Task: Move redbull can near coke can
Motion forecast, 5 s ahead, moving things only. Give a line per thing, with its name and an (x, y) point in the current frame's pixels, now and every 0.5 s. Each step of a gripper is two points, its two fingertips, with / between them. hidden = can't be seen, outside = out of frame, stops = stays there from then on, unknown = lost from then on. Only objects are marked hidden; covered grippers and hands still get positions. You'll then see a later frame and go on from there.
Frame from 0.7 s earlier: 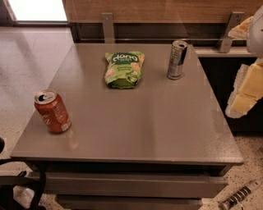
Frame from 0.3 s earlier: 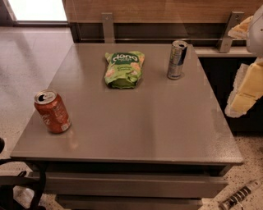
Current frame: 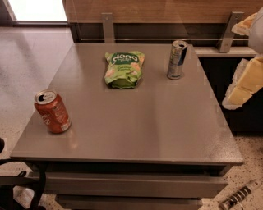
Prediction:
robot gripper with yellow fingers: (226, 105)/(233, 30) (217, 100)/(242, 38) (206, 86)/(242, 36) (197, 74)/(238, 33) (195, 71)/(235, 34) (184, 62)/(219, 33) (176, 61)/(207, 35) (172, 61)/(197, 39) (171, 56)/(185, 43) (170, 54)/(177, 45) (169, 51)/(176, 43)

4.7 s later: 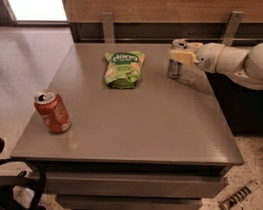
silver and blue Red Bull can: (177, 59) (177, 56) (177, 53) (172, 56) (157, 68) (140, 81) (130, 87) (122, 90) (110, 96) (97, 101) (93, 105)
robot gripper with yellow fingers: (169, 53)/(176, 45) (169, 51)/(176, 42) (168, 48)/(175, 38) (163, 51)/(170, 40) (147, 65)/(154, 51) (130, 80)/(137, 63) (119, 86)/(127, 68) (111, 89)/(118, 71) (97, 95)/(105, 78) (84, 101)/(92, 84) (79, 104)/(87, 88)

